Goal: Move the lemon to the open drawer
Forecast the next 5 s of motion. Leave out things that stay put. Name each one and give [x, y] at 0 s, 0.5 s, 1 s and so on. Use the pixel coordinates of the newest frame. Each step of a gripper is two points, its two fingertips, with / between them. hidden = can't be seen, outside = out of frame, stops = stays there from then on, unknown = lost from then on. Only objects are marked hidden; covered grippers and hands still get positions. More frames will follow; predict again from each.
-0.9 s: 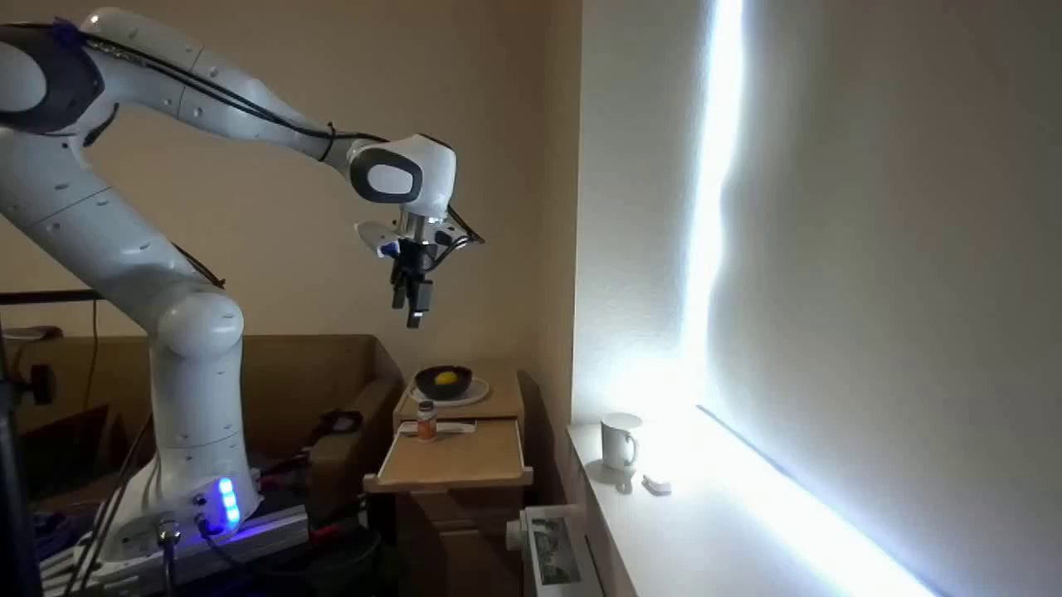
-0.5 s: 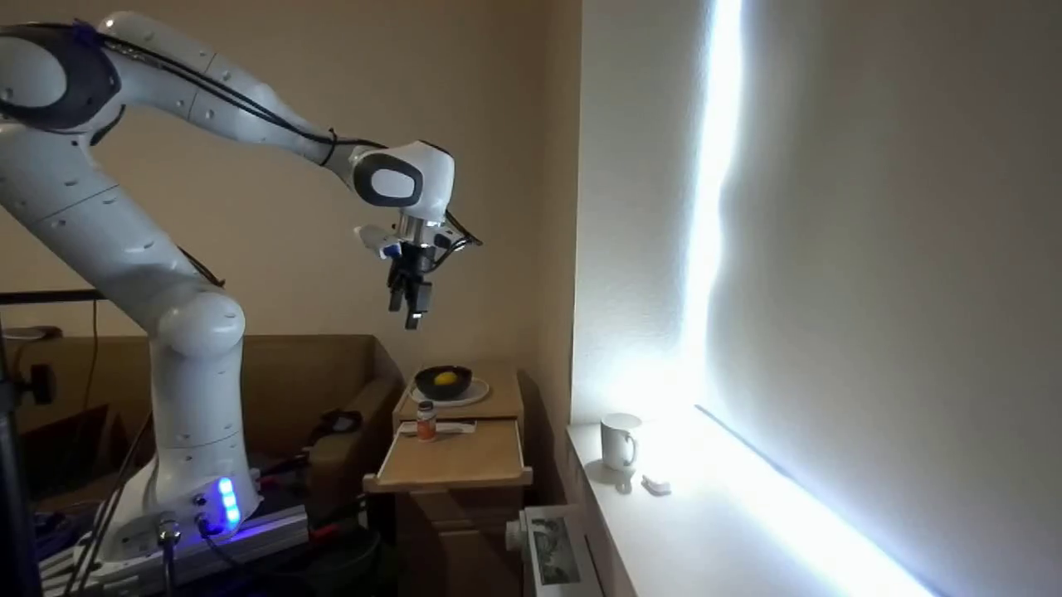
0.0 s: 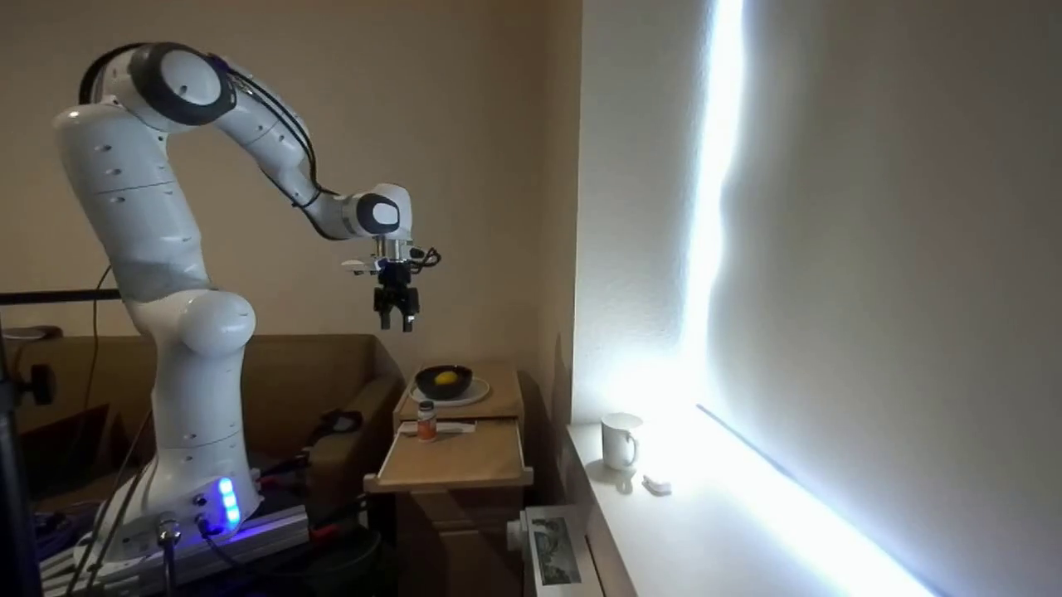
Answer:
gripper: [409, 331]/[388, 329] [413, 325]/[394, 322] [426, 341]/[418, 330] [426, 340]/[422, 329] [429, 346]/[432, 335] [433, 352]/[437, 341] [444, 372]/[449, 358] [446, 377]/[451, 363] [446, 383]/[451, 368] [446, 387]/[451, 372] [444, 388]/[449, 377]

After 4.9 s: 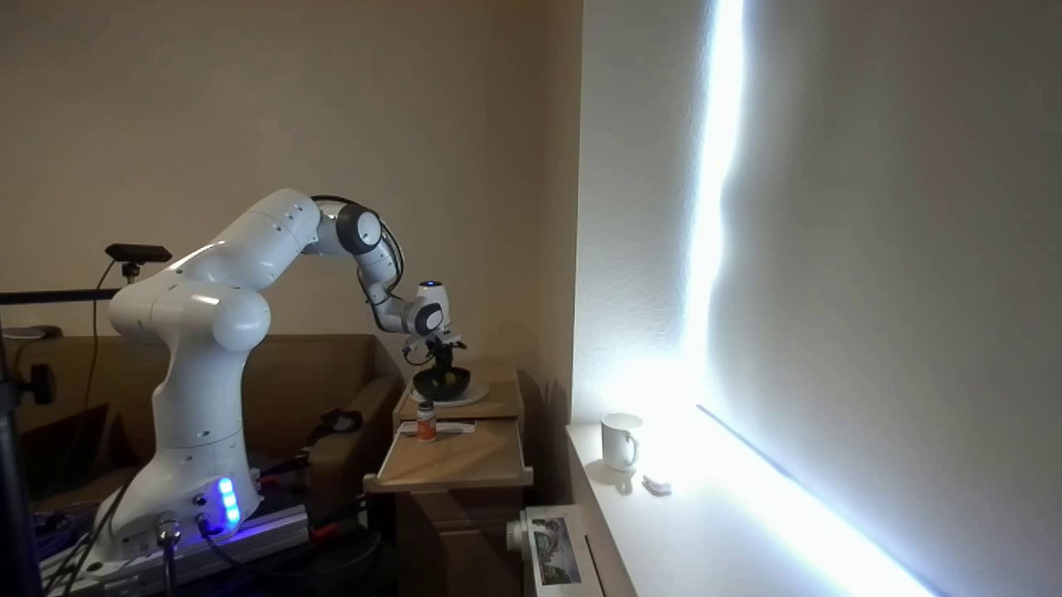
yellow lemon: [443, 378] [441, 360] [438, 342] [447, 368] [457, 403] [460, 421] [463, 436] [471, 440] stops
gripper: [444, 388]/[449, 377] [446, 379]/[450, 368] [440, 346]/[443, 336] [445, 359]/[454, 351] [440, 422]/[459, 411] [435, 429]/[456, 419] [455, 440]/[476, 431] [463, 443]/[484, 435] [463, 444]/[485, 436] [457, 440]/[487, 431] [454, 412]/[481, 401]

